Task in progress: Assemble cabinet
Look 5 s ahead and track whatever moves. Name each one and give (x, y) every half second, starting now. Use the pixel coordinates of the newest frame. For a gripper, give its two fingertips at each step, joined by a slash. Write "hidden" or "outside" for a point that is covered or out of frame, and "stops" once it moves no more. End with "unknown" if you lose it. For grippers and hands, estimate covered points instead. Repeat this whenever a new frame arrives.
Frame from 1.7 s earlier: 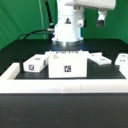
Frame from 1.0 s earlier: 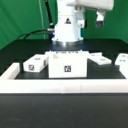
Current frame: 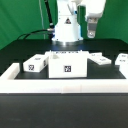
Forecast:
white cabinet body: (68, 64) (68, 64) (68, 64) (68, 64) (68, 64) (68, 64) (67, 64) (66, 63) (70, 64) (80, 66) (92, 68)
gripper: (91, 37)/(90, 37) (82, 40)/(80, 39) (77, 41)/(76, 39) (73, 46)/(72, 42) (74, 55)/(73, 50) (74, 64)/(73, 57) (74, 62)/(73, 59) (74, 60)/(74, 60) (75, 60)/(75, 60) (90, 63)/(90, 62) (102, 66)/(101, 66)

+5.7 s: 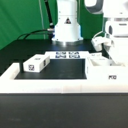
white cabinet door: hidden hidden (122, 59) (122, 59) (122, 59) (122, 59) (122, 59) (122, 59) (122, 59) (120, 57) (114, 52)
gripper: (113, 69)/(113, 68) (114, 66)/(113, 65) (112, 49)/(108, 46) (113, 47)/(117, 44) (112, 49)/(118, 45) (119, 54)/(123, 49) (122, 57)/(126, 52) (123, 59)/(125, 55) (123, 57)/(124, 57) (123, 57)/(123, 57) (112, 48)/(113, 48)

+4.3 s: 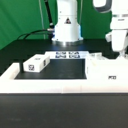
white cabinet door: (122, 59) (116, 54) (110, 52) (108, 52) (108, 52) (110, 52) (110, 53) (109, 53) (109, 53) (110, 54) (111, 55)
gripper: (123, 57)/(124, 57) (118, 52)/(118, 52) (108, 48)/(108, 48) (107, 49)/(107, 49) (107, 49)/(107, 48) (110, 49)/(109, 49) (110, 49)/(109, 49) (108, 50)/(107, 49) (107, 50)/(107, 50) (108, 50)/(107, 50) (109, 51)/(109, 51)

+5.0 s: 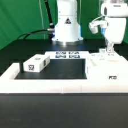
white cabinet door: (111, 55) (112, 56) (113, 58) (115, 59) (116, 60) (117, 63) (118, 64) stops
gripper: (109, 51)/(109, 51) (110, 52)/(109, 51) (112, 54)/(111, 54) (112, 55)/(112, 55) (114, 57)/(114, 56) (116, 59)/(115, 59) (117, 60)/(116, 60) (118, 61)/(116, 58) (114, 51)/(110, 45) (108, 43)/(104, 39) (109, 45)/(101, 41)

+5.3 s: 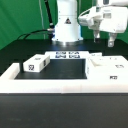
white cabinet door: (99, 59) (99, 59) (99, 59) (99, 59) (99, 59) (99, 59) (99, 59) (98, 58) (92, 53) (91, 52) (91, 52)
gripper: (109, 46)/(98, 43) (106, 47)/(96, 43) (104, 52)/(95, 47) (104, 53)/(95, 49) (102, 59)/(94, 53) (101, 58)/(96, 54) (98, 56)/(98, 55) (96, 55)/(96, 55) (91, 48)/(91, 48) (90, 49)/(89, 49) (89, 47)/(89, 47)

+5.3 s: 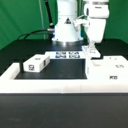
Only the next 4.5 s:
white cabinet door: (91, 52) (93, 52) (92, 53) (93, 54) (94, 55) (94, 54) (93, 54) stops
gripper: (90, 48)/(90, 48) (93, 48)/(93, 47) (92, 49)/(91, 49) (92, 50)/(91, 50) (93, 51)/(93, 51) (93, 51)/(93, 50) (92, 51)/(92, 50) stops

